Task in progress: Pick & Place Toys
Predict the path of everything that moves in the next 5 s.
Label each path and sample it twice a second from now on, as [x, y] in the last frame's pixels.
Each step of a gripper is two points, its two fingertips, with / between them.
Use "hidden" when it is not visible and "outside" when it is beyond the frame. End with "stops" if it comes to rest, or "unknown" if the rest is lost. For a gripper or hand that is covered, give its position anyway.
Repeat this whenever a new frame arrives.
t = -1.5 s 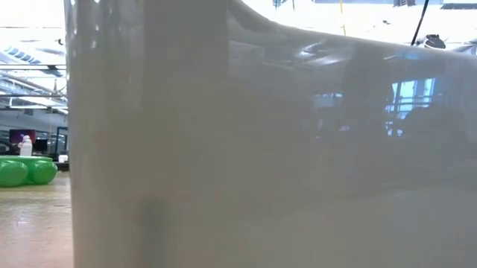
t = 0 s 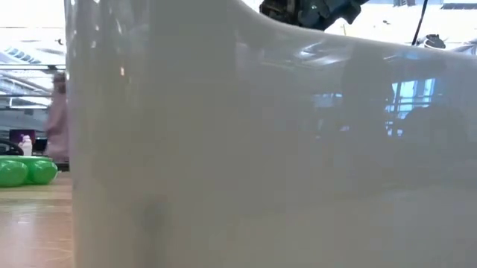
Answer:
robot's left gripper: [190, 44]/[206, 20] [189, 65]/[203, 50] [188, 67]/[196, 52] [189, 67]/[195, 51] [188, 67]/[194, 52] [189, 67]/[195, 51] [188, 67]/[195, 51] [188, 67]/[195, 51] [188, 67]/[195, 51] [188, 67]/[195, 51] [188, 63]/[192, 47]
robot's right gripper: [250, 62]/[251, 67] [261, 84]/[264, 88] [275, 109]/[280, 113] [277, 118]/[282, 121] [283, 121]/[288, 123] [284, 131]/[290, 134] [280, 133]/[287, 136] [279, 133]/[286, 136] [277, 132]/[288, 136] [277, 120]/[288, 126] [272, 88]/[281, 95]

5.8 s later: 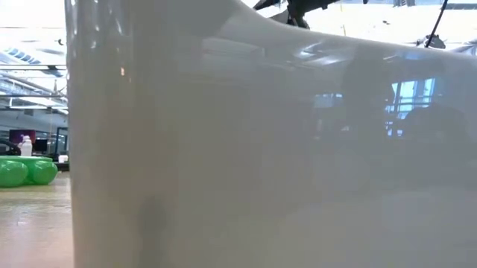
robot's left gripper: outside outside outside [195, 23]/outside [194, 20]/outside [193, 20]/outside [191, 30]/outside stops
robot's right gripper: [251, 10]/[257, 22] outside outside [346, 42]/[350, 50] [386, 78]/[394, 81] [382, 86]/[393, 88] [371, 131]/[396, 137] [367, 150]/[394, 158] [368, 156]/[389, 163] [372, 160]/[386, 165] [376, 161]/[380, 162]

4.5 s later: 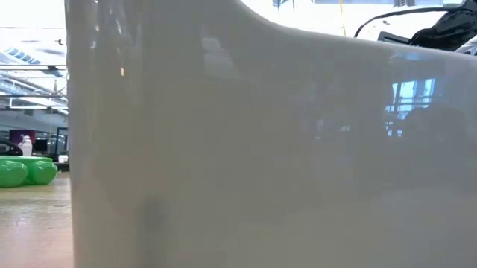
robot's right gripper: [372, 160]/[386, 165] [376, 161]/[380, 162] [375, 160]/[375, 160] [373, 159]/[374, 160] [363, 156]/[376, 162] [351, 149]/[365, 156] [339, 144]/[351, 153] [340, 134]/[351, 144] [357, 149]/[370, 158] [348, 157]/[362, 165] [353, 162]/[354, 163]

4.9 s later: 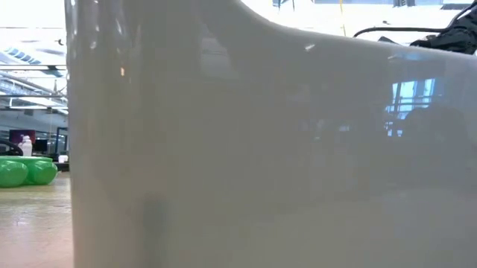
robot's left gripper: [192, 30]/outside [192, 30]/outside [205, 22]/outside [262, 10]/outside [288, 8]/outside [288, 5]/outside [288, 1]/outside [256, 3]/outside [215, 52]/[218, 43] [216, 86]/[217, 82] [240, 101]/[240, 99]
robot's right gripper: [351, 161]/[355, 164] [337, 148]/[337, 149] [300, 47]/[300, 47] outside outside outside outside outside/[274, 1] outside/[276, 18] [277, 24]/[280, 41] [289, 43]/[294, 56]

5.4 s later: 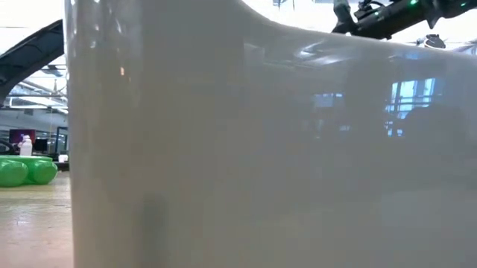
robot's left gripper: [234, 125]/[234, 123] [230, 133]/[230, 132] [227, 149]/[226, 148] [231, 150]/[230, 148] [227, 150]/[227, 149] [246, 106]/[252, 102] [254, 29]/[260, 16] [292, 47]/[300, 28] [220, 56]/[229, 35] [122, 95]/[129, 73] [45, 117]/[58, 106]
robot's right gripper: [317, 47]/[324, 57] [322, 49]/[328, 60] [321, 52]/[328, 63] [321, 52]/[328, 63] [321, 52]/[328, 63] [321, 51]/[327, 61] [318, 48]/[323, 59] [318, 55]/[322, 68] [318, 57]/[322, 69] [305, 53]/[309, 68] [279, 47]/[283, 64]

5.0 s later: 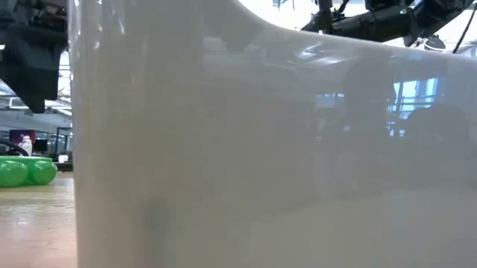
white plastic bin: [276, 147] [276, 147] [276, 147] [276, 147] [275, 146] [273, 145] [284, 143] [313, 136] [300, 123] [269, 116] [273, 152]
robot's left gripper: [45, 117]/[58, 106] [64, 112]/[69, 98] [114, 105]/[128, 87] [125, 107]/[138, 91] stops
robot's right gripper: [279, 47]/[283, 64] [271, 46]/[275, 65] [270, 39]/[273, 59] [324, 15]/[315, 45] [333, 99]/[322, 117] [353, 99]/[335, 118] [344, 114]/[333, 124] [340, 119]/[336, 122] [328, 122]/[328, 123] [317, 122]/[317, 122] [319, 118]/[319, 122]

